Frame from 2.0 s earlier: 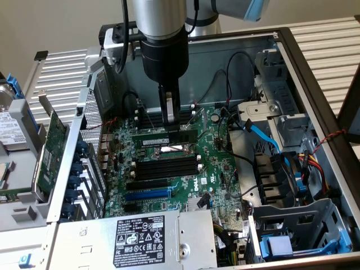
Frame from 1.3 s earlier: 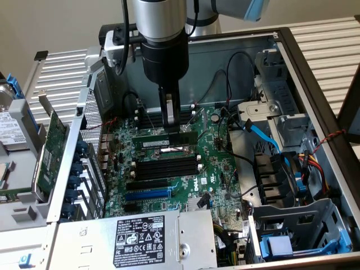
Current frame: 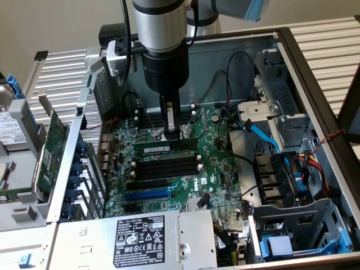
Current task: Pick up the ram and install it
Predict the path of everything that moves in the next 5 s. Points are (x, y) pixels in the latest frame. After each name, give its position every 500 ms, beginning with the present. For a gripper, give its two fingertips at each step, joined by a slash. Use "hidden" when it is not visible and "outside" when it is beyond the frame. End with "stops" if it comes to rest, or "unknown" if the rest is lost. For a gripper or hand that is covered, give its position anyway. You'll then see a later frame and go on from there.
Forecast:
green RAM stick: (166, 147) (166, 148) (166, 149) (166, 151) (166, 153) (166, 155) (167, 158) (167, 159) (166, 160) stops
black robot gripper: (174, 142)/(174, 140) (174, 144)/(174, 141) (174, 145)/(174, 142) (174, 146)/(174, 143) (175, 149)/(174, 146) (175, 151)/(174, 148) (175, 155)/(174, 152) (175, 155)/(174, 153) (174, 157)/(174, 154) stops

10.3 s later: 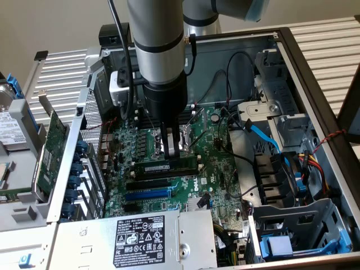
black robot gripper: (173, 162)/(173, 159) (172, 163)/(171, 158) (171, 163)/(170, 157) (170, 164)/(169, 156) (169, 165)/(168, 155) (167, 165)/(166, 155) (166, 165)/(165, 155) (166, 165)/(165, 155) (166, 163)/(165, 156) stops

